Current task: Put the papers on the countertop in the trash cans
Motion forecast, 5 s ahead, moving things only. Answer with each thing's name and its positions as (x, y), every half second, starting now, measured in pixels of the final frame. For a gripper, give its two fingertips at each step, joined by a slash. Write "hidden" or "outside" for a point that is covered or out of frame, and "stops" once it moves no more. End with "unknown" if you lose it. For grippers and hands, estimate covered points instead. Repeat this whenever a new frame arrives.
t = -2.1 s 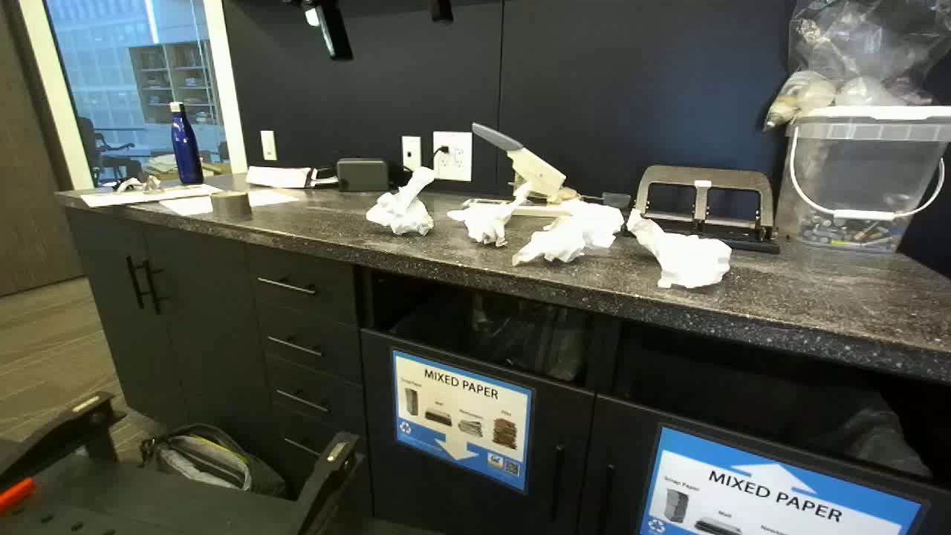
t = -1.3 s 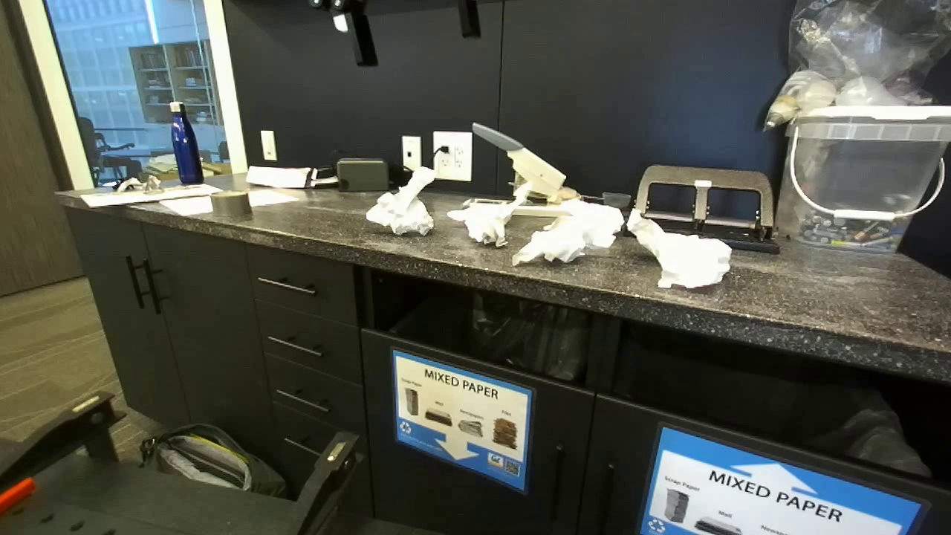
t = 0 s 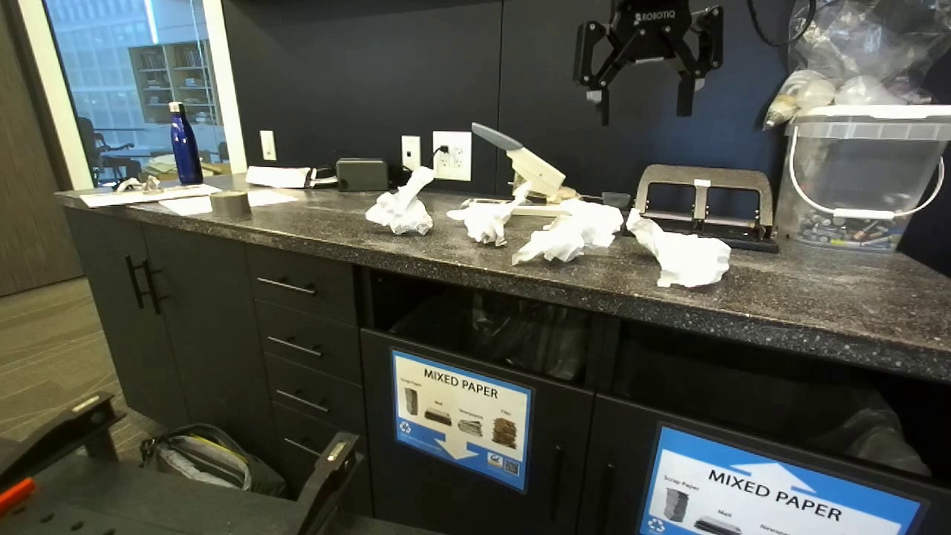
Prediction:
large crumpled white paper: (684, 254) (684, 254) (684, 254) (684, 254) (684, 254) (684, 255) (681, 256) (703, 267) (740, 287) (736, 360) (727, 395)
gripper: (685, 115)/(610, 125) (685, 195)/(620, 198) (685, 200)/(628, 207) (697, 215)/(644, 224) (708, 238)/(655, 240) (715, 257)/(663, 255) (703, 272)/(681, 270) (714, 285)/(713, 285) (748, 305)/(745, 304) (741, 372)/(737, 371) (747, 448)/(742, 447)

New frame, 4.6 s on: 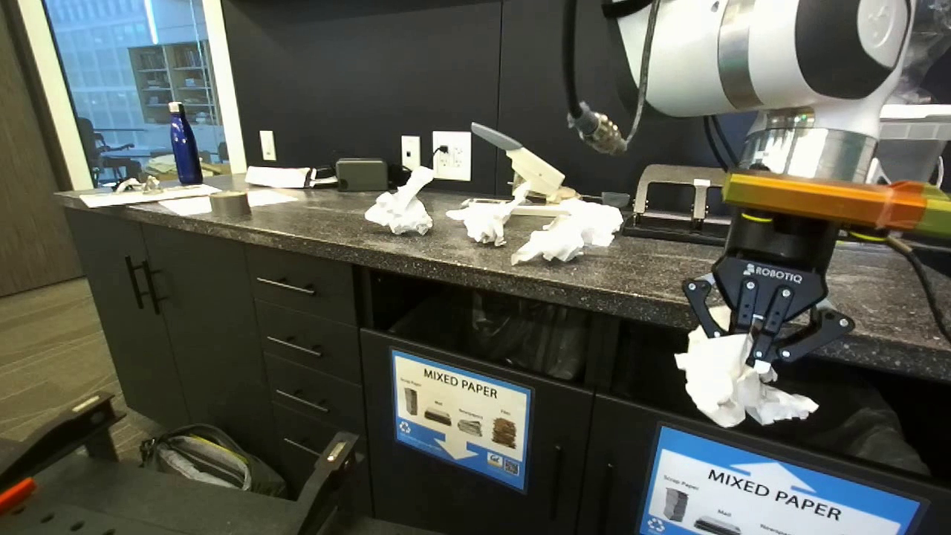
large crumpled white paper: (736, 374) (725, 400) (715, 425) (710, 438) (713, 427) (714, 418) (715, 410) (716, 403) hidden hidden hidden
gripper: (741, 391)/(737, 390) (749, 451)/(744, 450) (722, 429)/(718, 428) (711, 434)/(707, 433) (715, 424)/(712, 423) (714, 415)/(710, 413) (723, 402)/(720, 401) (707, 390)/(704, 389) (716, 397)/(694, 387) (735, 397)/(677, 372) (733, 390)/(667, 367)

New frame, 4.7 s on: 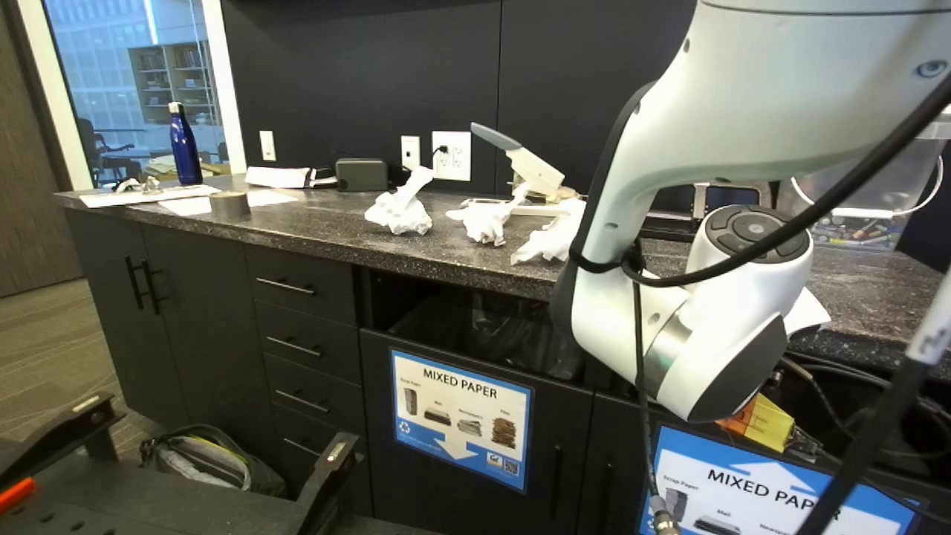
crumpled white paper: (554, 241) (554, 241) (554, 241) (554, 241) (554, 241) (554, 241) (554, 241) (554, 241) (554, 242) (555, 245) (532, 249)
gripper: (740, 395)/(673, 368) (721, 388)/(655, 366) (743, 378)/(663, 359) (632, 323)/(554, 307) (553, 220)/(487, 210) (578, 182)/(517, 171) (569, 189)/(517, 175) (569, 221)/(526, 206) (576, 250)/(539, 237) (578, 260)/(560, 255) (549, 262)/(540, 261)

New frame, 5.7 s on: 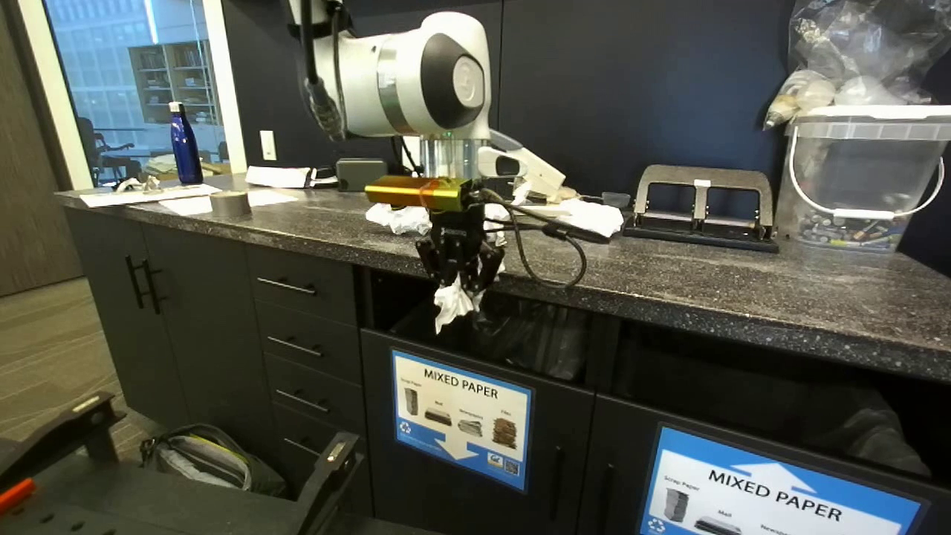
crumpled white paper: (461, 296) (456, 338) (464, 346) (478, 343) (490, 345) hidden hidden hidden hidden hidden hidden
gripper: (467, 310)/(456, 308) (459, 350)/(448, 347) (465, 354)/(454, 352) (466, 351)/(456, 348) (492, 350)/(483, 347) (496, 340)/(487, 337) (497, 341)/(489, 338) (506, 342)/(486, 336) (516, 345)/(473, 330) (508, 353)/(463, 337) (472, 353)/(424, 336)

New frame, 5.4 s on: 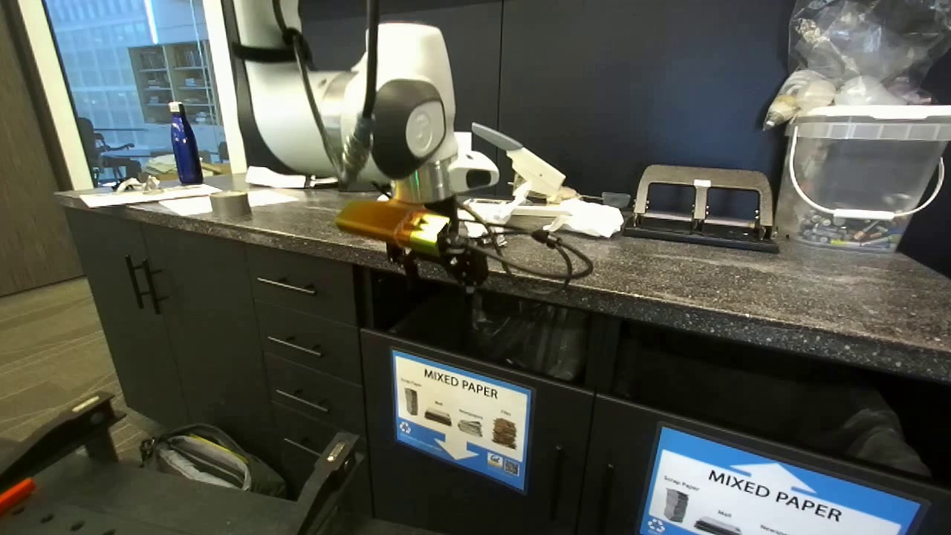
crumpled white paper: (588, 220) (588, 220) (588, 220) (588, 220) (588, 220) (588, 220) (584, 220) (584, 220) (581, 223) (611, 232) (616, 243)
gripper: (464, 302)/(415, 288) (519, 189)/(477, 173) (556, 164)/(524, 147) (567, 189)/(544, 172) (587, 202)/(566, 185) (596, 221)/(575, 202) (590, 231)/(569, 212) (594, 234)/(575, 219) (593, 239)/(586, 234) (606, 245)/(602, 244) (644, 247)/(638, 247)

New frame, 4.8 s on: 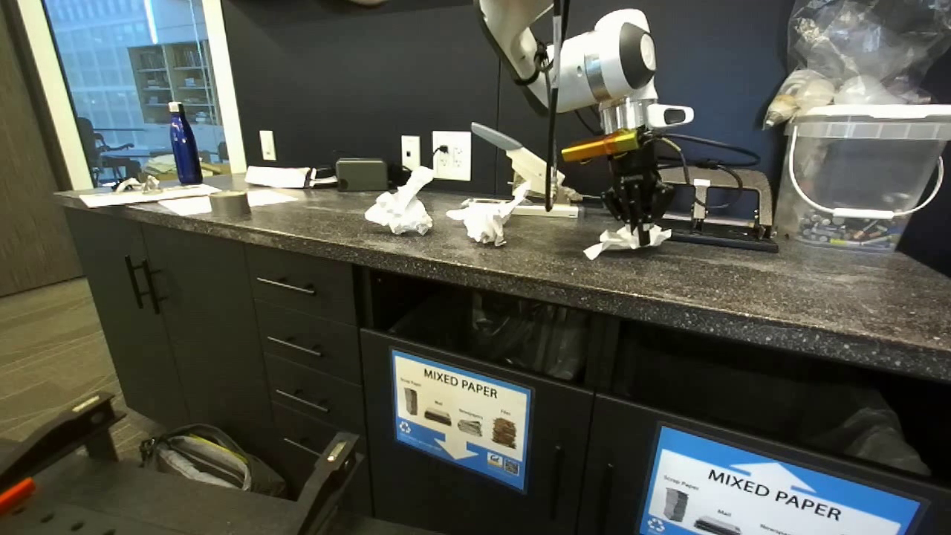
crumpled white paper: (629, 238) (598, 252) (550, 284) (501, 317) (465, 347) (439, 373) (440, 382) (465, 376) (480, 369) (487, 363) (498, 354)
gripper: (647, 245)/(641, 245) (617, 264)/(611, 264) (578, 280)/(571, 279) (527, 319)/(519, 317) (470, 408)/(462, 404) (451, 421)/(443, 418) (464, 380)/(458, 378) (494, 381)/(486, 379) (506, 375)/(499, 374) (510, 363)/(504, 362) (520, 335)/(515, 334)

